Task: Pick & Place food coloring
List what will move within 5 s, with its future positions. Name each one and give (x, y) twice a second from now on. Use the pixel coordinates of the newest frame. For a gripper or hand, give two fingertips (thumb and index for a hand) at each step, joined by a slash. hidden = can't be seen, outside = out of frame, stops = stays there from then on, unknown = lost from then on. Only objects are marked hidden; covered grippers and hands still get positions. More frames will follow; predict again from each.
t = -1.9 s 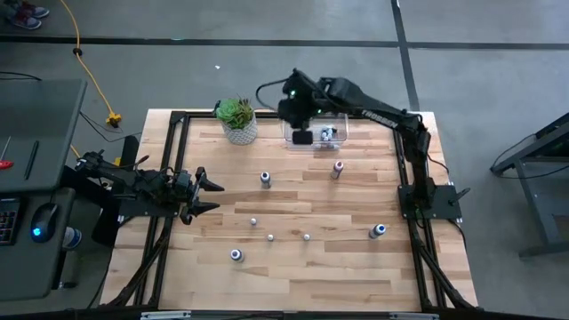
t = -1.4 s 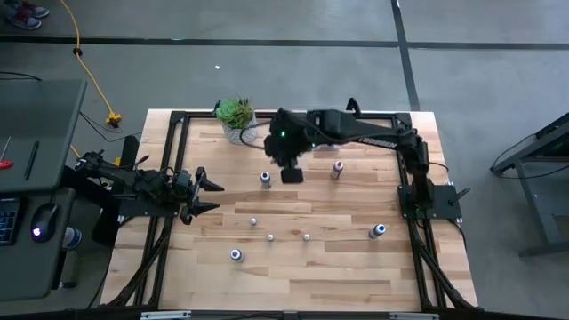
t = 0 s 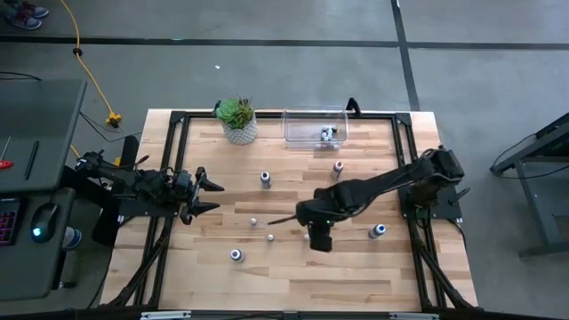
robot's right gripper: (313, 230)/(313, 225) (312, 238)/(311, 230) (306, 240)/(307, 227) (305, 243)/(305, 232) (306, 240)/(306, 234) (306, 239)/(306, 236) (299, 239)/(299, 236) (300, 229)/(300, 227) (321, 184)/(322, 181) (331, 154)/(333, 152) (334, 132)/(336, 130)

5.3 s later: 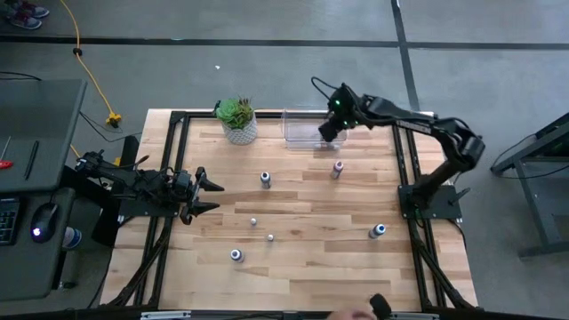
human hand: (360, 318)/(375, 317) (353, 304)/(366, 296) (349, 295)/(360, 283) (347, 296)/(358, 285) (344, 296)/(353, 285) (344, 295)/(352, 283) (346, 294)/(352, 282) (348, 293)/(353, 281) (350, 292)/(354, 281) (349, 293)/(352, 283) (347, 298)/(349, 286)
robot's right gripper: (331, 123)/(333, 121) (327, 119)/(329, 117) (327, 118)/(330, 117) (326, 120)/(329, 119) (323, 127)/(325, 126) (322, 127)/(325, 126) (321, 127)/(324, 126) (319, 128)/(322, 126) stops

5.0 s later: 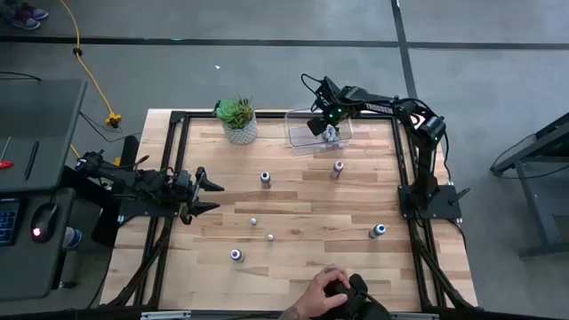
human hand: (347, 298)/(349, 286) (349, 303)/(352, 292) (354, 317)/(370, 310) outside outside outside outside outside outside outside outside
robot's right gripper: (316, 129)/(326, 124) (315, 126)/(325, 121) (314, 115)/(324, 109) (310, 103)/(318, 93) (306, 128)/(310, 113) (278, 169)/(277, 152) (290, 225)/(285, 210) (284, 243)/(278, 229) (275, 245)/(270, 230) stops

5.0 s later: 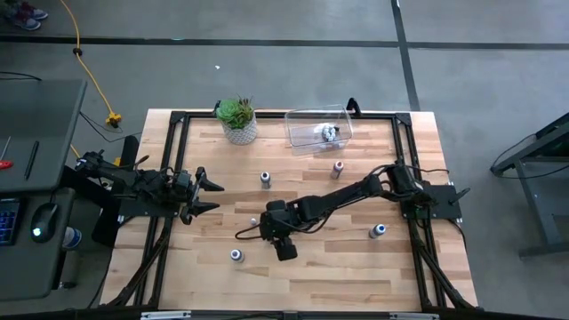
robot's right gripper: (271, 243)/(268, 231) (270, 242)/(268, 234) (270, 242)/(268, 234) (270, 241)/(268, 233) (270, 240)/(268, 234) (269, 238)/(269, 236) (263, 234)/(262, 232) (254, 216)/(254, 214) (250, 195)/(250, 193) (270, 163)/(270, 161) (292, 145)/(292, 142)

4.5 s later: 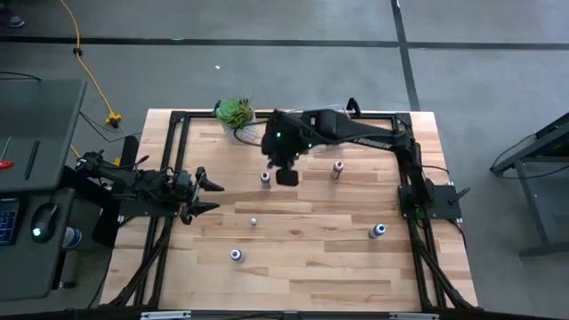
robot's right gripper: (270, 163)/(270, 161) (292, 145)/(292, 142) (307, 131)/(307, 130) (321, 125)/(322, 124) (337, 123)/(339, 122) (338, 129)/(339, 127) (337, 134)/(339, 133) (337, 131)/(339, 130) stops

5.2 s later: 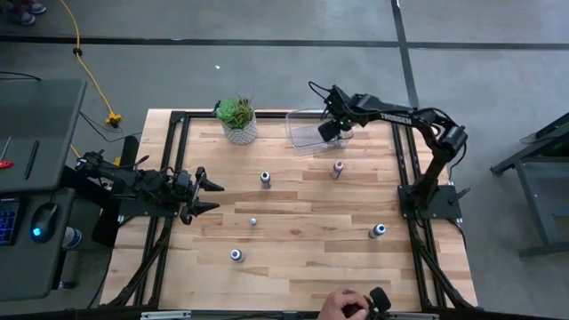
robot's right gripper: (333, 129)/(340, 125) (318, 120)/(325, 114) (298, 128)/(301, 119) (284, 166)/(282, 156) (280, 220)/(278, 210) (264, 227)/(262, 217) (254, 226)/(253, 216) (253, 224)/(253, 214) (253, 224)/(253, 214) (252, 222)/(252, 218) (253, 221)/(253, 219)

